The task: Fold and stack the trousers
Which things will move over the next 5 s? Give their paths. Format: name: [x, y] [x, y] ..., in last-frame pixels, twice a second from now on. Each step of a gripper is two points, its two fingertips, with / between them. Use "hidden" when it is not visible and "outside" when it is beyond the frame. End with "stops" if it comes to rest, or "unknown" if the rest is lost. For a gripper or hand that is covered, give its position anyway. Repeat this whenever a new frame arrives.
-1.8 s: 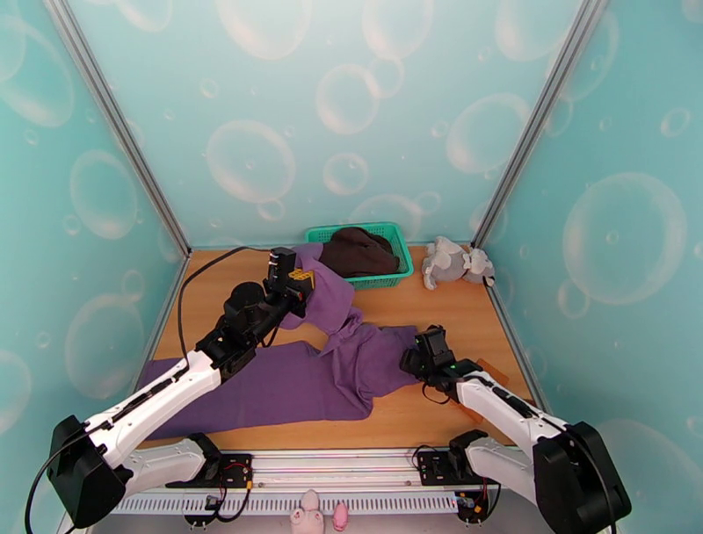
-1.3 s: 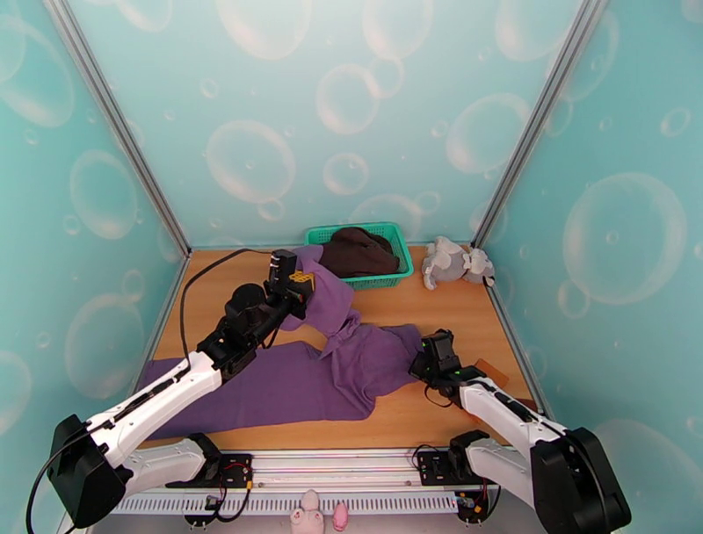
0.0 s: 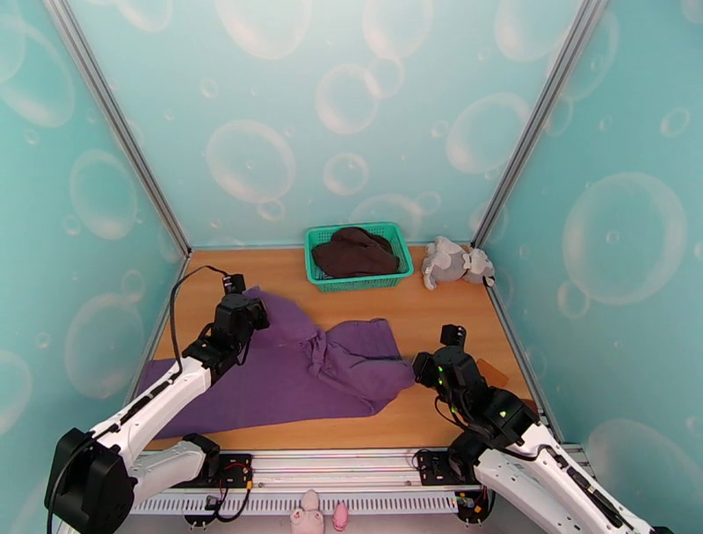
purple trousers: [280, 377] [281, 378] [281, 378] [285, 376] [296, 372] stops
left gripper: [263, 308]/[264, 312] [256, 317]/[257, 321] [253, 322]/[254, 326] [254, 322]/[255, 326] [258, 319]/[259, 323] [297, 318]/[297, 323] [310, 343]/[306, 354] [330, 327]/[322, 344] [339, 329]/[328, 343] [319, 317]/[317, 322] [270, 287]/[269, 292]
right gripper: [415, 366]/[414, 370] [384, 335]/[383, 346] [373, 323]/[371, 333] [387, 321]/[386, 325] [422, 305]/[421, 310] [428, 305]/[427, 311] [407, 295]/[404, 310] [377, 325]/[374, 339] [380, 321]/[377, 334] stops

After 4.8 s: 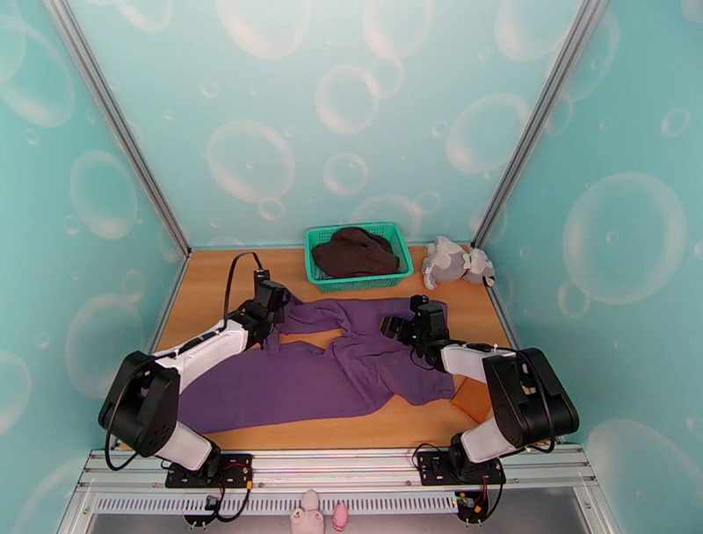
purple trousers: [301, 370] [293, 367] [288, 363] [284, 360] [285, 359] [286, 361] stops
left gripper: [286, 294]/[285, 299] [238, 273]/[238, 277] [190, 270]/[190, 275] [157, 266]/[158, 270] [161, 260]/[162, 265] [169, 267]/[170, 271] [169, 280]/[169, 285] [186, 287]/[185, 294] [204, 294]/[201, 303] [214, 301]/[210, 311] [212, 308]/[209, 317]

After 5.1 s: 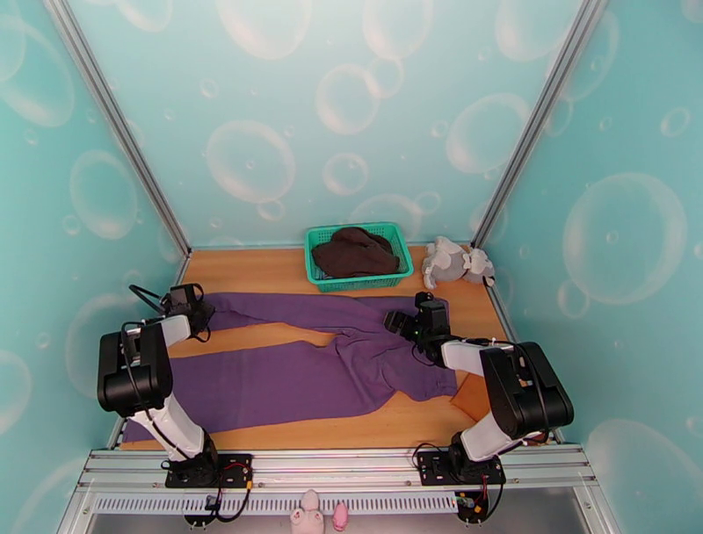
left gripper: [212, 309]/[209, 319] [213, 306]/[209, 317] [213, 303]/[209, 314] [214, 300]/[210, 310] [214, 301]/[210, 310] [213, 304]/[211, 309] [203, 270]/[202, 275] [201, 272]/[200, 276] [202, 282]/[201, 287] [202, 292]/[201, 297] [199, 306]/[196, 318]

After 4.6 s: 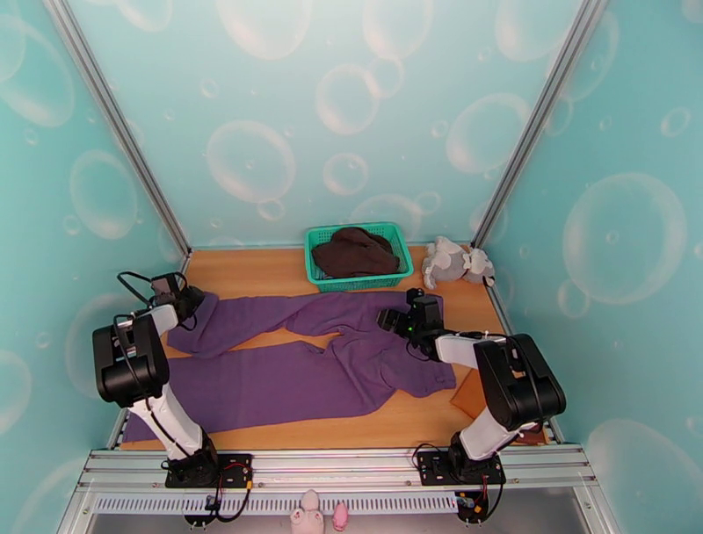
left gripper: [202, 294]/[201, 299] [199, 309]/[194, 323] [186, 315]/[181, 330] [234, 311]/[230, 323] [235, 316]/[229, 327] [232, 311]/[227, 323] [247, 312]/[243, 325] [279, 319]/[276, 332] [311, 326]/[309, 338] [267, 307]/[263, 319] [224, 288]/[217, 299]
right gripper: [381, 311]/[378, 324] [398, 312]/[393, 325] [403, 314]/[398, 327] [347, 331]/[348, 346] [338, 333]/[339, 347] [346, 332]/[347, 347] [360, 329]/[360, 345] [381, 323]/[378, 337] [402, 316]/[397, 330] [413, 314]/[407, 328] [424, 312]/[418, 325]

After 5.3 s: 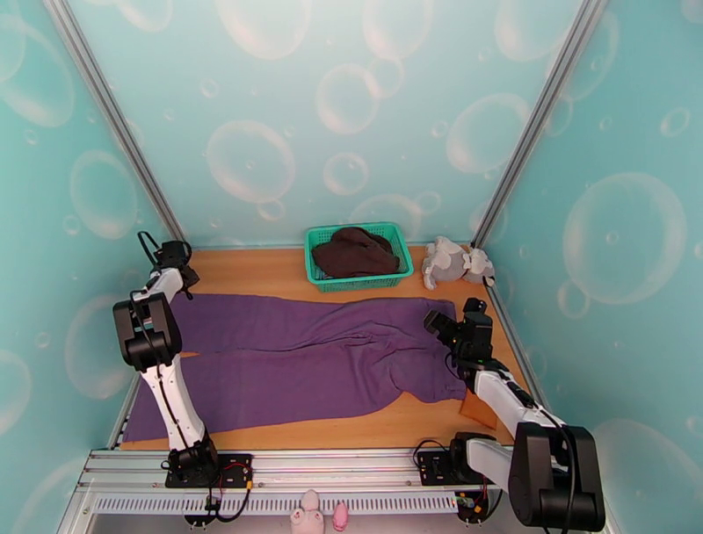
left gripper: [198, 277]/[189, 287] [196, 283]/[187, 292] [193, 289]/[186, 298] [189, 281]/[186, 285] [182, 280]/[180, 284] [185, 281]/[182, 284] [187, 279]/[185, 282] [188, 277]/[186, 281] [188, 277]/[186, 280] [179, 280]/[177, 283] [153, 283]/[151, 286]
right gripper: [431, 311]/[424, 324] [428, 310]/[422, 323] [426, 309]/[420, 322] [435, 305]/[428, 319] [399, 316]/[393, 329] [422, 298]/[416, 310] [432, 293]/[426, 304] [434, 291]/[428, 303] [438, 300]/[434, 306] [448, 302]/[446, 306] [464, 296]/[462, 300]

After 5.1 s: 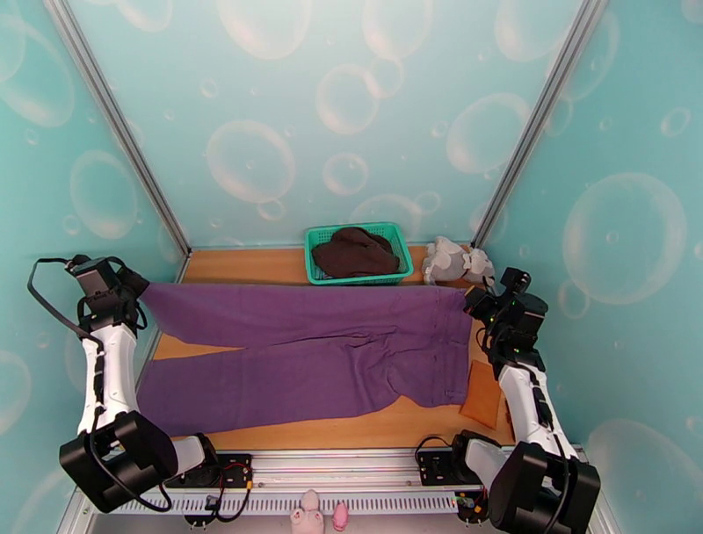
purple trousers: [290, 353] [288, 346] [288, 349] [289, 367] [287, 376] [284, 378] stops
left gripper: [147, 284]/[145, 287] [128, 277]/[126, 280] [123, 296]/[122, 299] [124, 326]/[123, 330] [123, 354]/[122, 357] [123, 358]/[122, 361] [178, 348]/[175, 356] [270, 329]/[264, 345] [326, 352]/[318, 370] [364, 376]/[353, 396] [364, 371]/[351, 392]
right gripper: [468, 294]/[466, 299] [461, 272]/[458, 276] [467, 276]/[465, 280] [476, 304]/[473, 309] [479, 315]/[476, 320] [495, 322]/[480, 336] [488, 324]/[471, 340] [464, 324]/[453, 336] [447, 343]/[438, 354] [436, 365]/[429, 374] [438, 374]/[434, 379]

